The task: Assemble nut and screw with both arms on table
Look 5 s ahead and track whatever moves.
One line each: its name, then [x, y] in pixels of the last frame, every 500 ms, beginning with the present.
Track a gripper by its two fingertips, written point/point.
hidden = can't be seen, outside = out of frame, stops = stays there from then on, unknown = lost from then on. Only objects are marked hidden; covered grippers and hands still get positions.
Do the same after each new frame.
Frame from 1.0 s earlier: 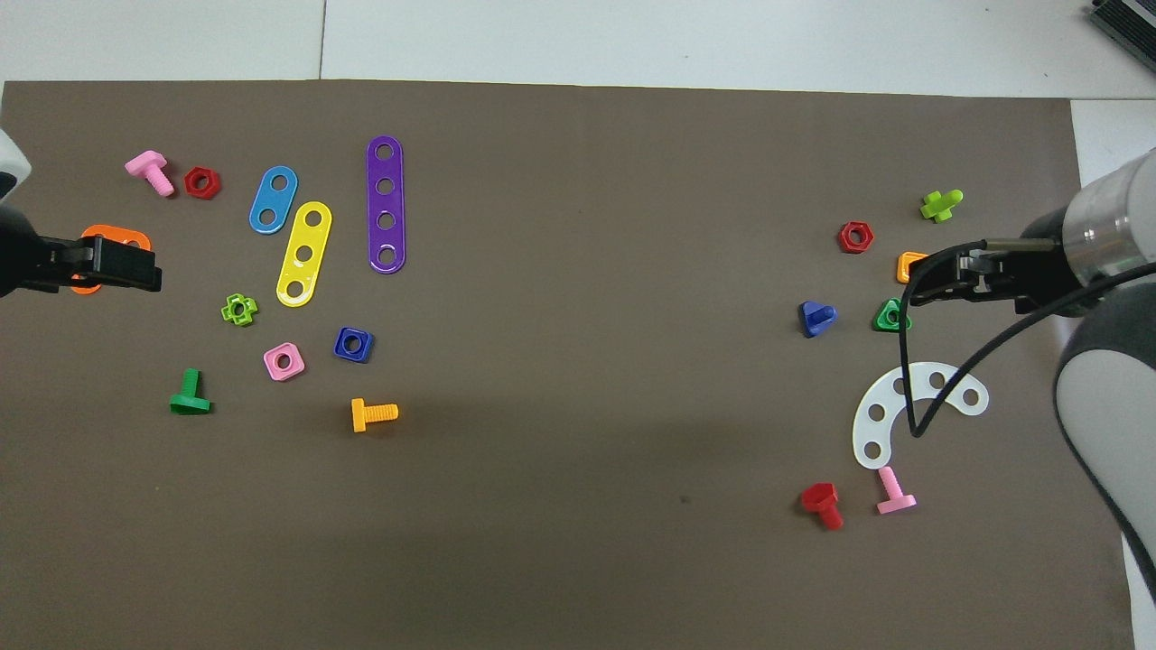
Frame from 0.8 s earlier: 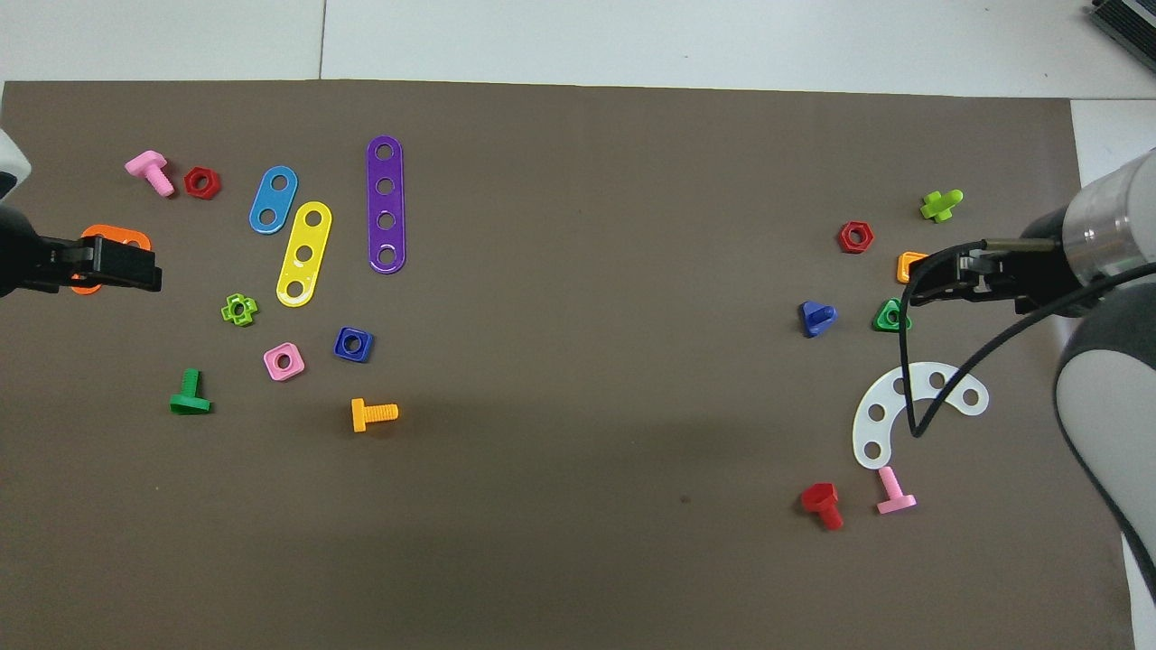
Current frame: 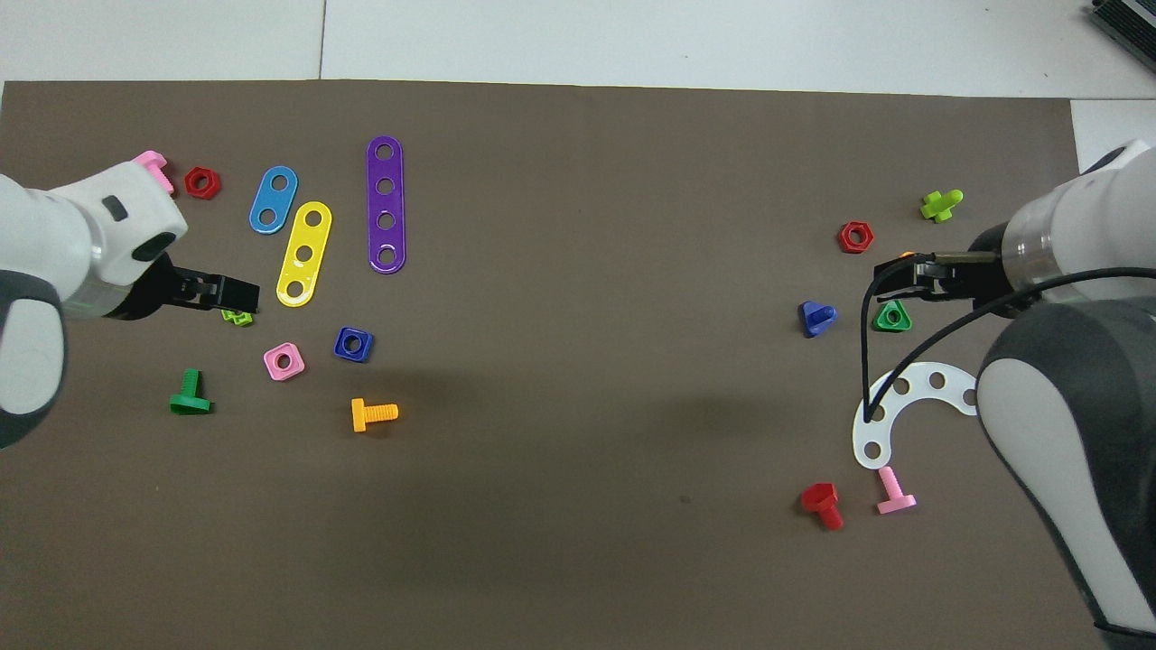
blue square nut: [354, 343] [354, 343] [354, 343] hidden hidden [335, 321] [325, 297] [344, 295] [426, 307] [509, 320] [591, 332]
blue screw: [816, 318] [816, 318] [816, 318] [816, 318] [819, 319] [775, 305] [656, 305] hidden hidden hidden [587, 350]
robot's left gripper: [244, 297]/[163, 288] [335, 348]/[275, 331] [374, 347]/[319, 329] [375, 345]/[337, 331] [368, 346]/[336, 335] [348, 307]/[315, 305] [343, 286]/[310, 288] [358, 283]/[325, 287] [440, 283]/[407, 290] [554, 276]/[522, 286] [606, 305]/[575, 313]
robot's right gripper: [974, 298]/[885, 293] [908, 289]/[835, 285] [868, 297]/[807, 295] [857, 308]/[808, 307] [838, 309]/[823, 309] [778, 291]/[765, 290] [667, 294]/[654, 292] [608, 317]/[595, 314] [605, 333]/[578, 328] [679, 301]/[612, 281] [806, 283]/[730, 264]

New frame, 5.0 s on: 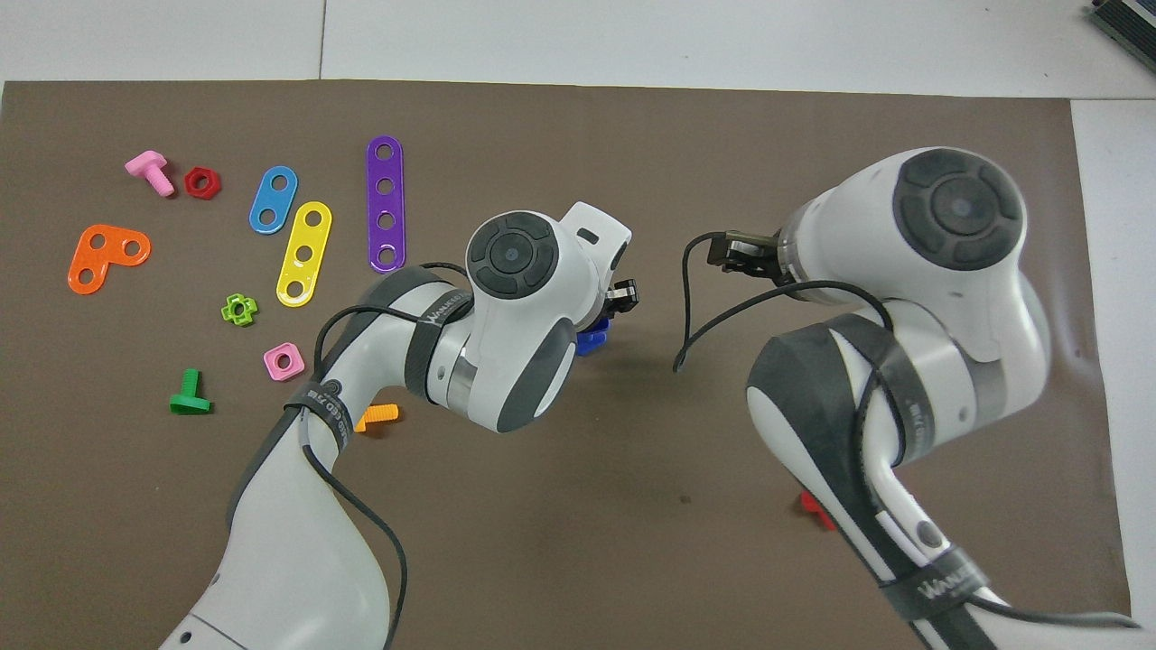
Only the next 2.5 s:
robot's left gripper: [606, 305]/[574, 313] [601, 330]/[570, 337] [602, 340]/[572, 347] [594, 310]/[532, 326] [345, 277]/[262, 294] [93, 312]/outside
robot's right gripper: [804, 283]/[729, 265] [928, 277]/[845, 262] [1002, 271]/[908, 262] [1030, 276]/[934, 271] [1026, 292]/[930, 292] [1030, 293]/[933, 292]

